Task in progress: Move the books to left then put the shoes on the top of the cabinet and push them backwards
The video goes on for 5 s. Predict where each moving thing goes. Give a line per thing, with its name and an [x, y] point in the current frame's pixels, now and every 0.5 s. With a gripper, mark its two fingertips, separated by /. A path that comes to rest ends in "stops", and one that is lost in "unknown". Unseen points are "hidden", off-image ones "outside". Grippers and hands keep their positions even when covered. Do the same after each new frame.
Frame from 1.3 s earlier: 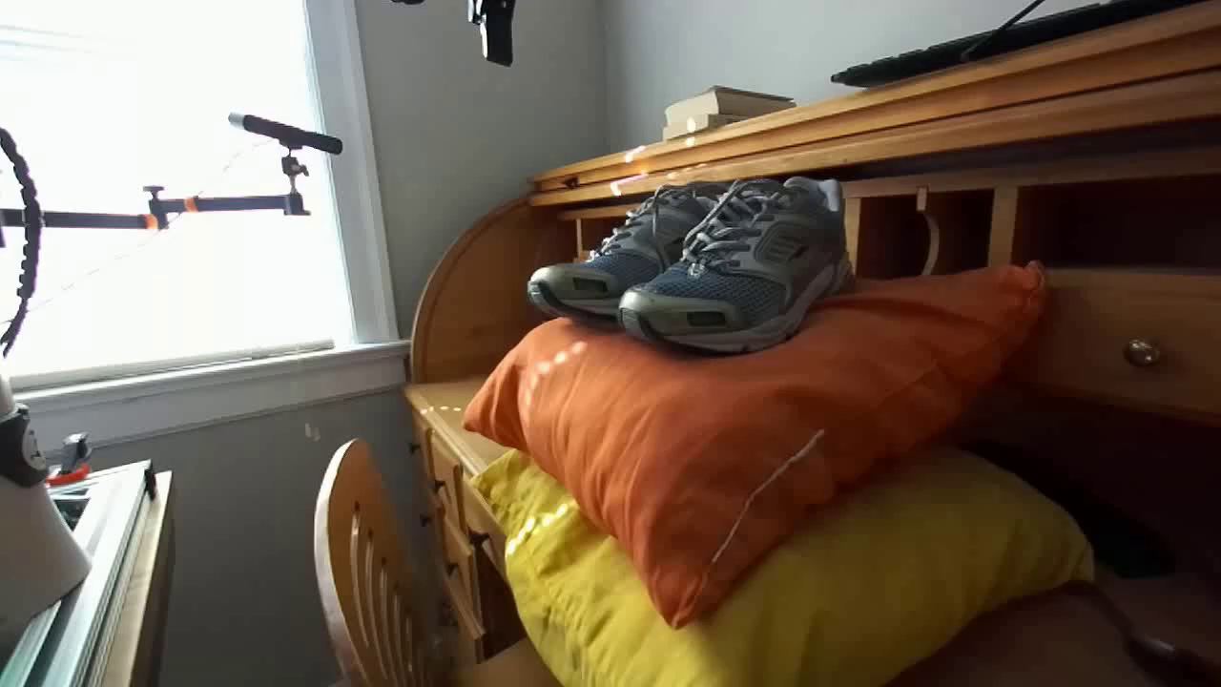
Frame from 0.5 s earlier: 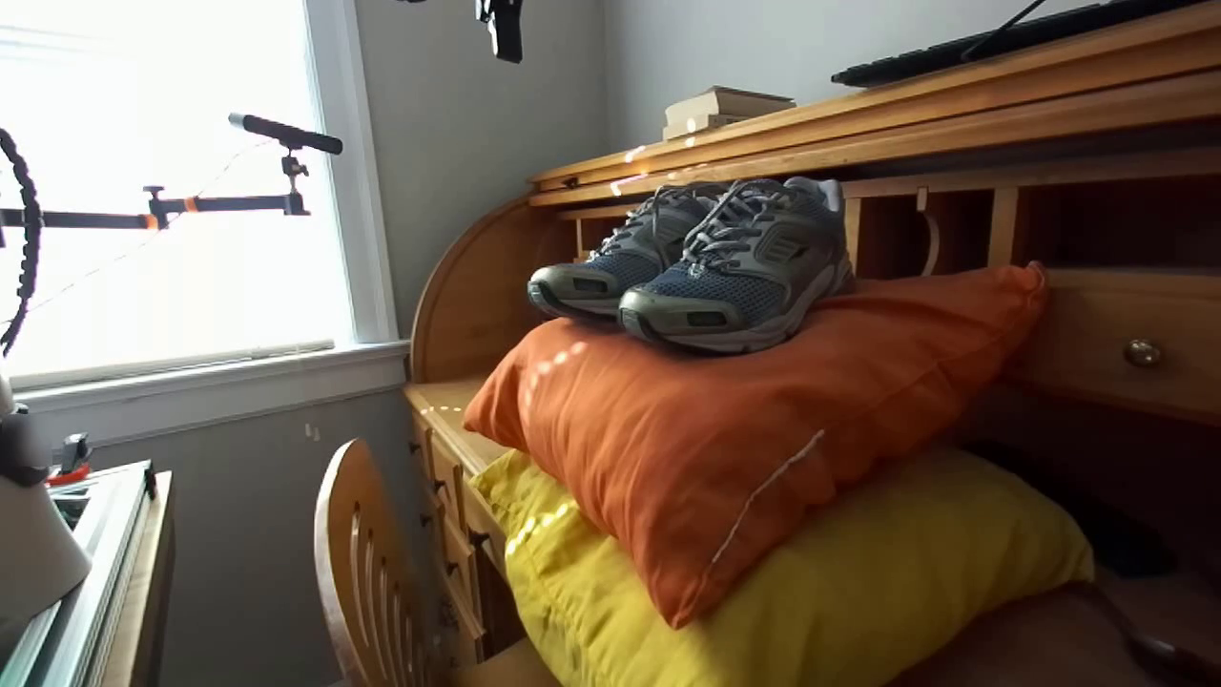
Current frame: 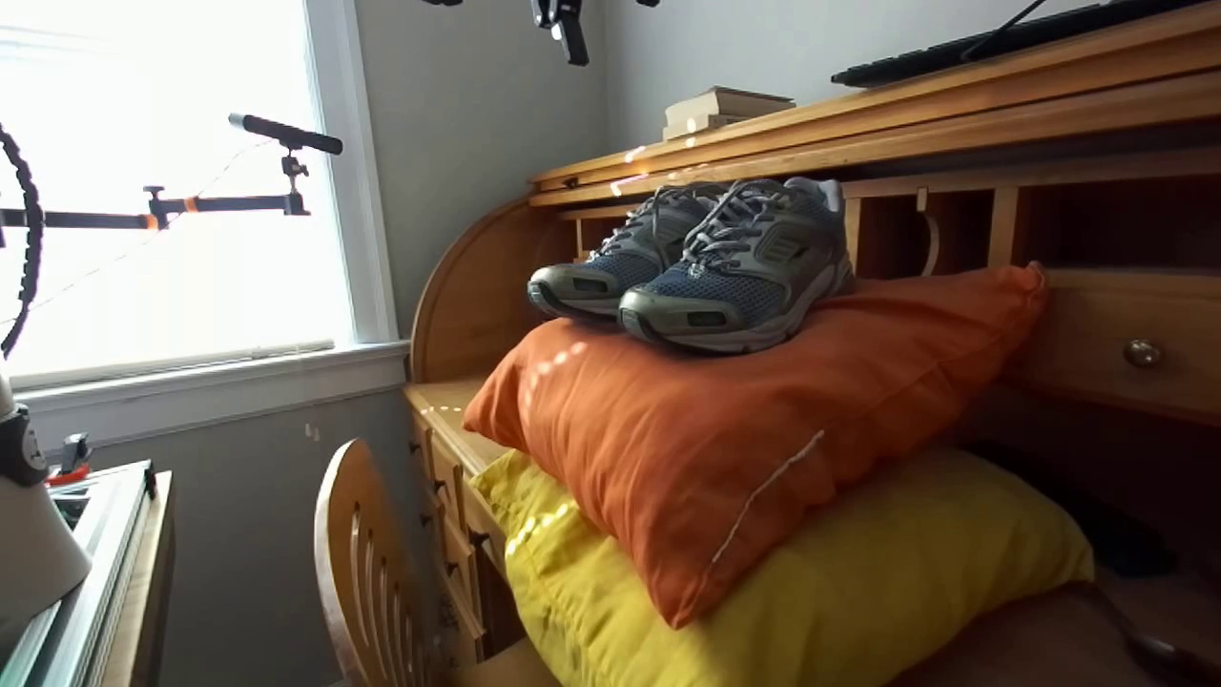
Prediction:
gripper: [652, 10]/[585, 64] [718, 35]/[647, 74] [726, 33]/[655, 72] [760, 17]/[698, 58] [760, 59]/[738, 70] [735, 98]/[734, 98] [726, 106]/[726, 106] [736, 116]/[735, 116] [743, 119]/[742, 120] stops

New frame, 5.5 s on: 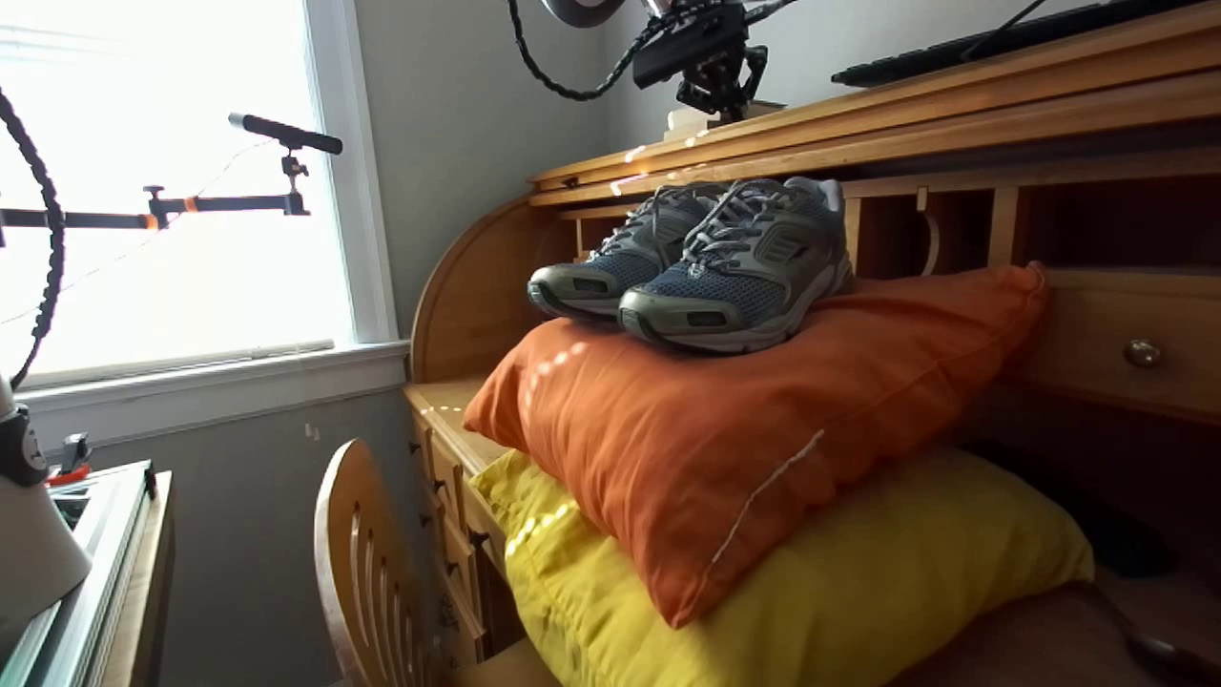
gripper: [743, 127]/[742, 128] [751, 129]/[750, 130] [745, 132]/[745, 132] [739, 113]/[739, 113] [734, 68]/[733, 68] [709, 49]/[701, 52] [707, 14]/[669, 41] [706, 4]/[656, 45] [723, 46]/[663, 80] [727, 109]/[657, 127] [737, 149]/[661, 160]

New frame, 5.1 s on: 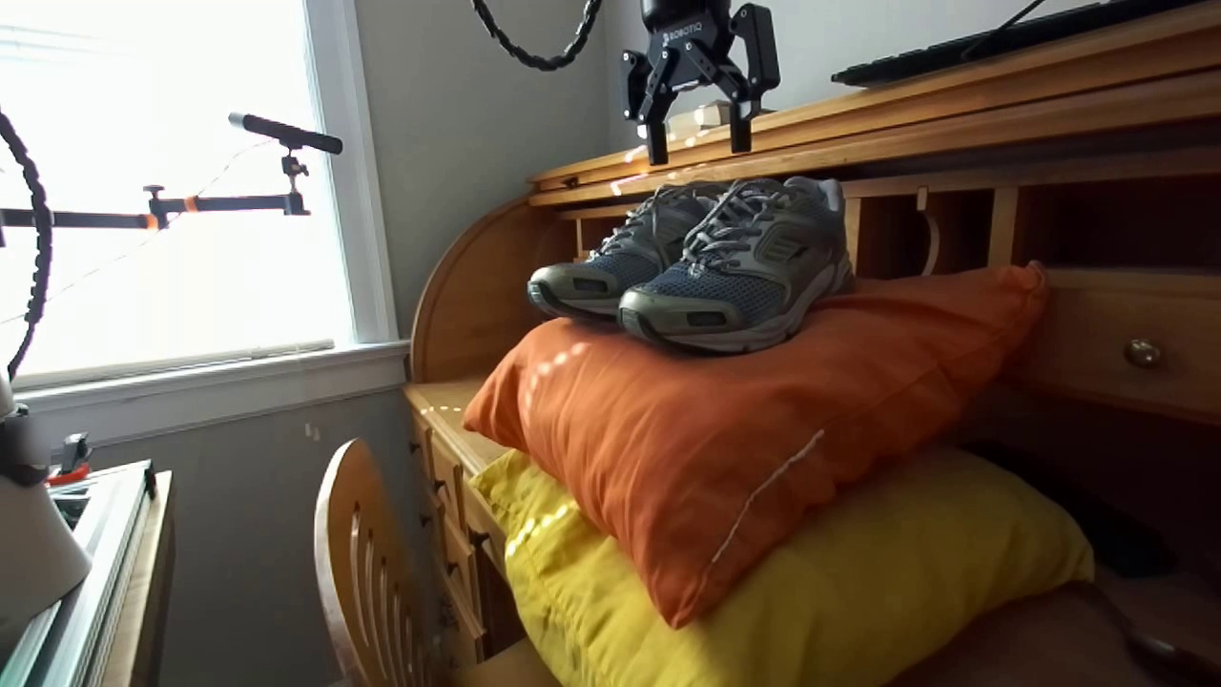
grey and blue sneaker: [744, 271] [744, 271] [744, 271] [744, 271] [743, 272] [742, 273] [742, 273] [742, 273] [738, 271] [738, 260] [733, 243]
gripper: [741, 158]/[663, 168] [760, 185]/[680, 195] [767, 184]/[688, 197] [792, 175]/[708, 193] [791, 190]/[708, 205] [791, 188]/[712, 200] [784, 198]/[709, 207] [774, 221]/[701, 225] [752, 241]/[718, 242] [743, 235]/[730, 235] [738, 219]/[726, 220]

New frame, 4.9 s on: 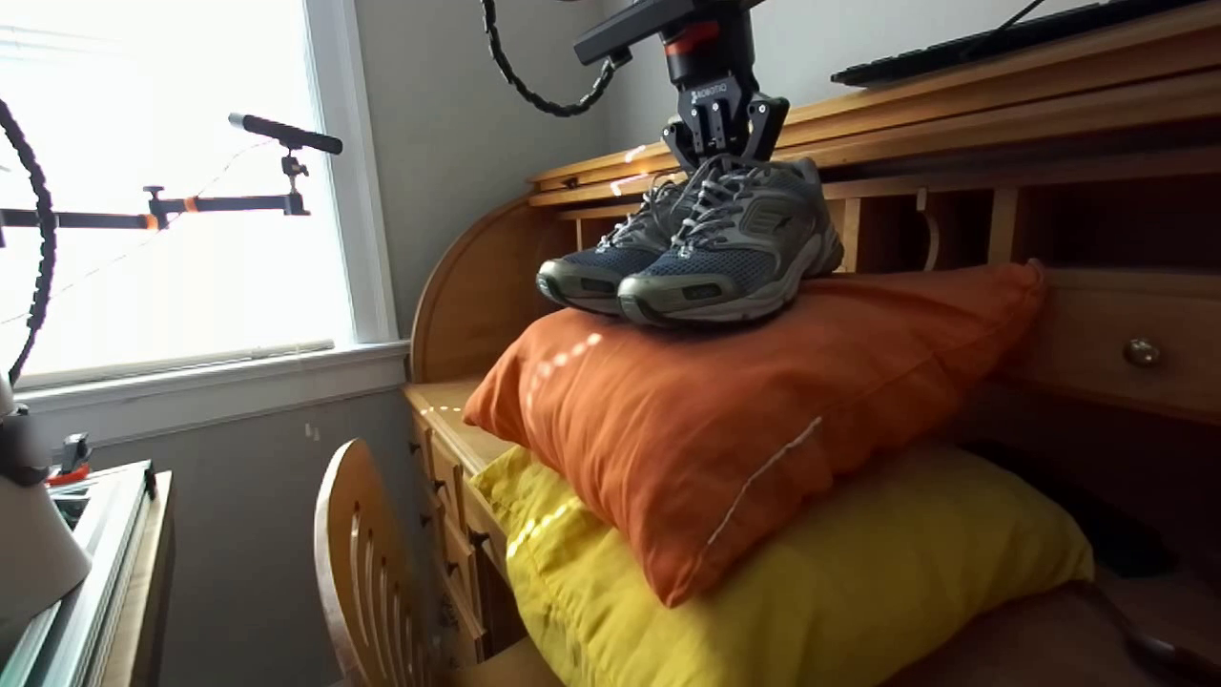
grey and blue sneaker: [736, 246] [714, 226] [694, 203] [680, 169] [681, 128] [705, 101] [724, 88] [738, 80] [740, 78] [740, 80] [747, 72]
grey and blue sneaker: [649, 246] [631, 229] [614, 208] [598, 174] [603, 137] [629, 115] [649, 103] [665, 95] [668, 94] [668, 95] [674, 85]
gripper: [741, 221]/[728, 222] [710, 197]/[699, 198] [697, 181]/[685, 181] [677, 147]/[665, 147] [673, 108]/[661, 110] [689, 81]/[677, 84] [720, 69]/[709, 72] [727, 64]/[716, 68] stops

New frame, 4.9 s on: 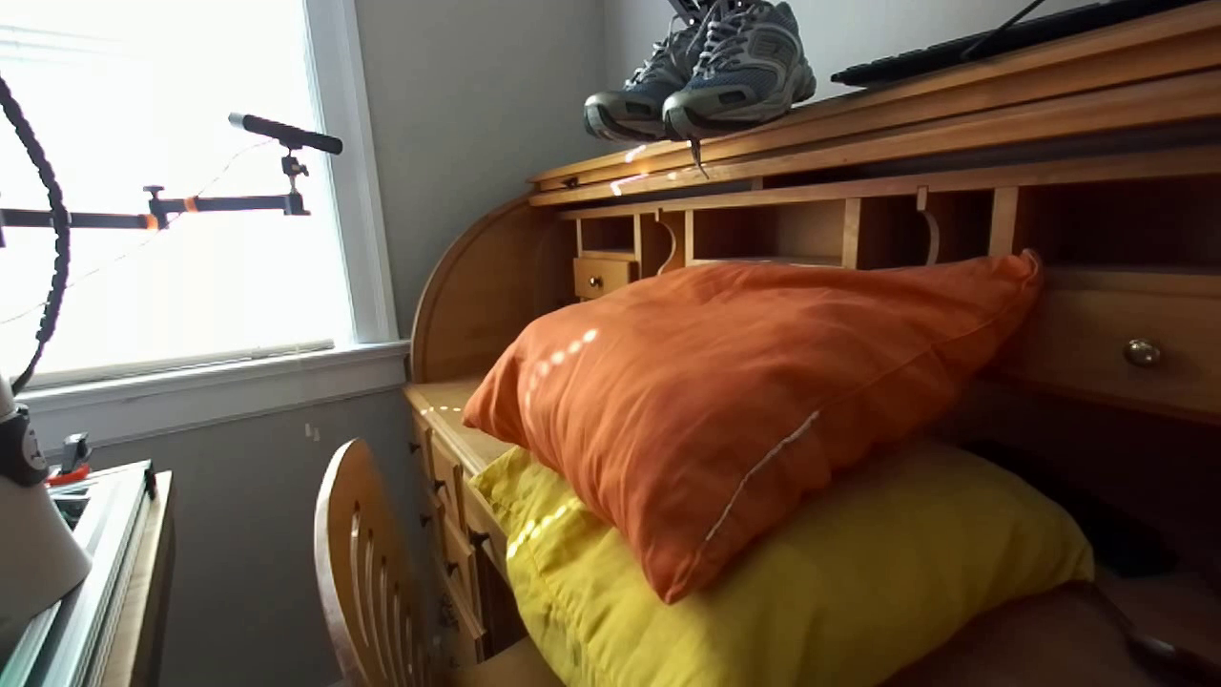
grey and blue sneaker: [744, 73] [765, 67] [783, 59] stops
grey and blue sneaker: [672, 86] [693, 81] [709, 79] stops
gripper: [733, 61]/[722, 64] [745, 41]/[734, 45] [777, 34]/[766, 39] [796, 53]/[785, 57] [814, 53]/[774, 67] [825, 60]/[766, 79] [801, 61]/[778, 68] [794, 64]/[784, 67] [797, 63]/[787, 66] [800, 65]/[789, 68] [814, 55]/[786, 63]

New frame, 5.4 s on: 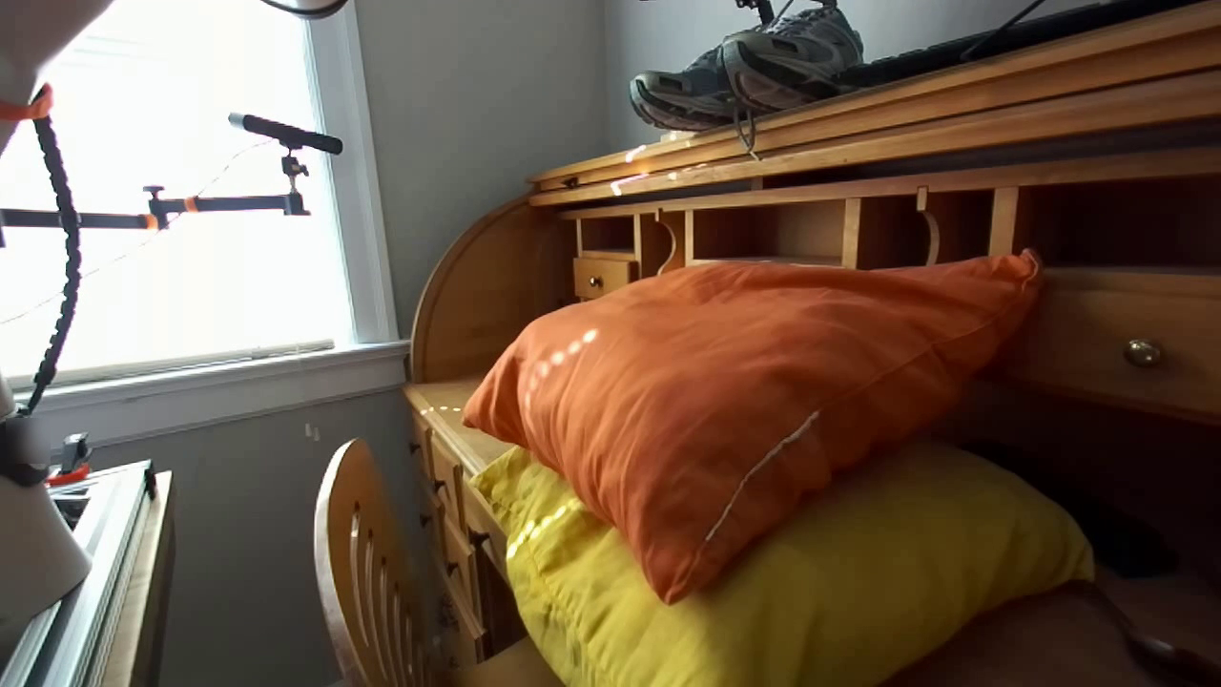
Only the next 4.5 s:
gripper: [828, 12]/[774, 32] outside outside outside outside outside outside outside/[634, 4] [653, 31]/[613, 36] [610, 60]/[594, 60]

